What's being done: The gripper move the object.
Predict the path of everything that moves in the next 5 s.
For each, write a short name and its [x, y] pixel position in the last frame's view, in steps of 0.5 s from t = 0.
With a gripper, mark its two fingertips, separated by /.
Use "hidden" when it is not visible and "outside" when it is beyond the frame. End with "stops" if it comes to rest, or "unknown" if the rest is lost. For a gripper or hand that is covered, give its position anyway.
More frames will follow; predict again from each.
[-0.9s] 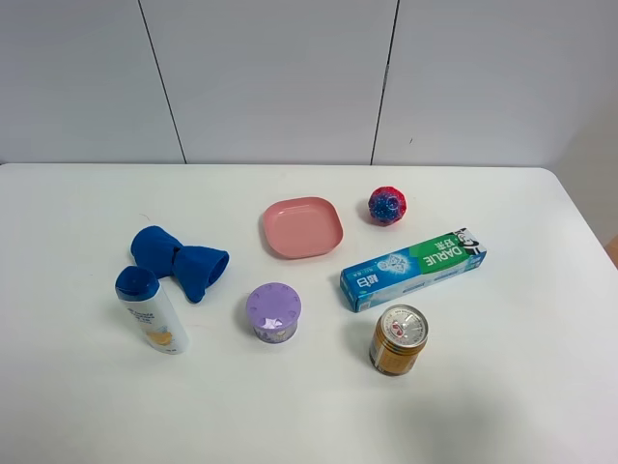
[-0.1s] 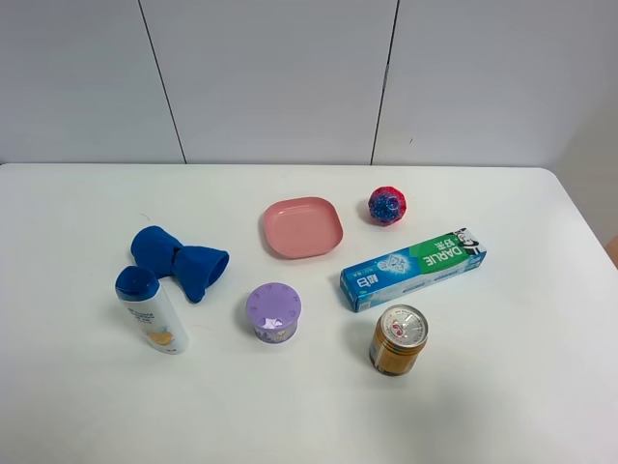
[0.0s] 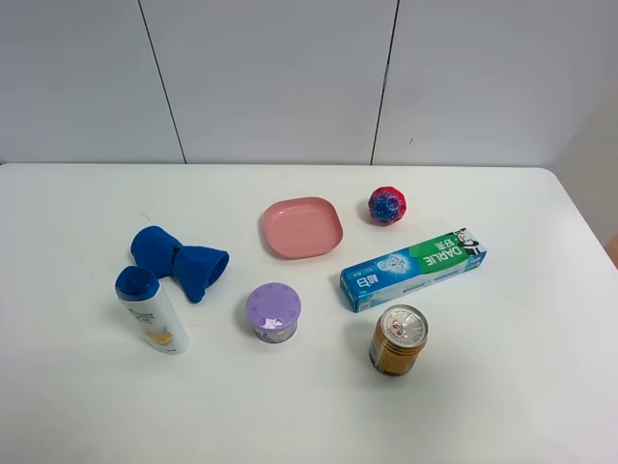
multicolored ball: [387, 205] [387, 205] [387, 205] [387, 205] [387, 205] [387, 202] [386, 185] [322, 155] [226, 156] [210, 206] [209, 216]
black robot gripper: outside [505, 102]/[583, 111] [432, 117]/[498, 120] [399, 169]/[454, 171] [375, 201]/[425, 200] [369, 201]/[416, 198] [367, 192]/[408, 188] [300, 169]/[339, 160] [204, 174]/[239, 160] [195, 225]/[219, 210] [198, 236]/[215, 218]

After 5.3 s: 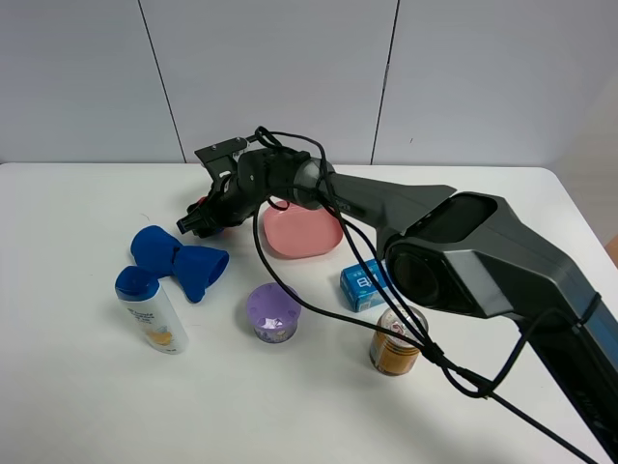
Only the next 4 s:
multicolored ball: [209, 216] [210, 222] [210, 225] stops
black robot gripper: [198, 237]/[214, 218] [183, 194]/[178, 178] outside outside outside outside outside outside outside

